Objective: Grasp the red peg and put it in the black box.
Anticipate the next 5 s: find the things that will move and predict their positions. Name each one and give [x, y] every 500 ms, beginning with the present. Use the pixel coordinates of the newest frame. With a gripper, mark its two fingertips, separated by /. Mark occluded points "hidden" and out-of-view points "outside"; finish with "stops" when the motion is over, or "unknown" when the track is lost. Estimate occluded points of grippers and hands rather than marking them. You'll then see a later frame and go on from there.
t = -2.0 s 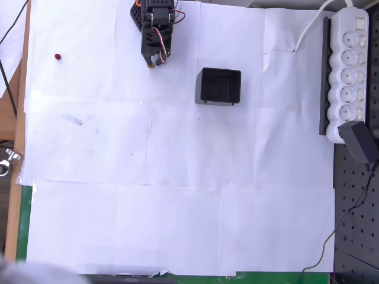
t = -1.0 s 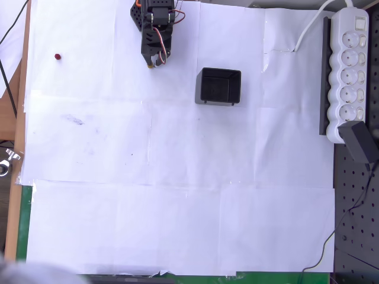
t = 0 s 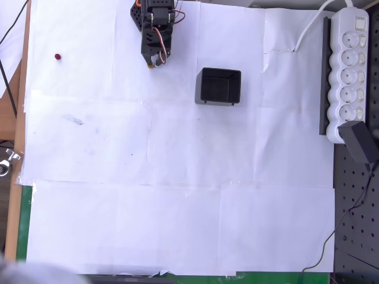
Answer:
black robot gripper: [150, 67]/[157, 65] [150, 67]/[157, 67] [139, 70]/[145, 71] [93, 79]/[98, 82] [67, 77]/[71, 81] [65, 63]/[68, 68] [63, 49]/[66, 55] [65, 39]/[69, 51] [67, 38]/[76, 61] [66, 40]/[77, 67] [58, 43]/[70, 69]

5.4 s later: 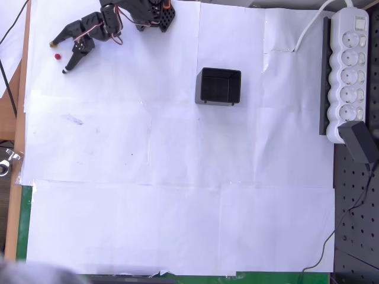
red peg: [57, 57] [57, 57] [57, 57] [58, 57] [58, 57] [58, 57] [58, 57] [59, 59] [62, 67] [66, 75] [120, 79]
black robot gripper: [52, 45]/[64, 72] [52, 48]/[65, 74] [53, 48]/[66, 74] [53, 49]/[66, 74] [54, 51]/[64, 73] [54, 52]/[62, 70] [53, 51]/[59, 65] [55, 53]/[59, 64] [58, 63]/[64, 72] [62, 72]/[68, 79] [115, 79]/[124, 82]

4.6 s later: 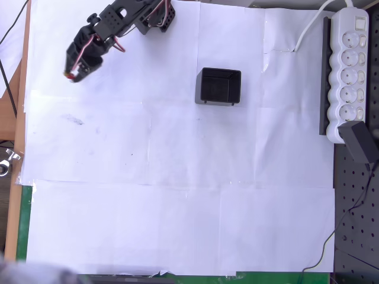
red peg: [70, 76] [133, 83] [193, 97] [219, 85] [210, 86] [203, 87] stops
black robot gripper: [66, 74]/[73, 80] [129, 83]/[137, 86] [189, 96]/[197, 98] [215, 83]/[225, 87] [212, 82]/[224, 87] [198, 84]/[209, 86] [175, 91]/[181, 89] [156, 91]/[162, 89] [151, 87]/[156, 86] [149, 67]/[154, 65] [149, 66]/[154, 64]

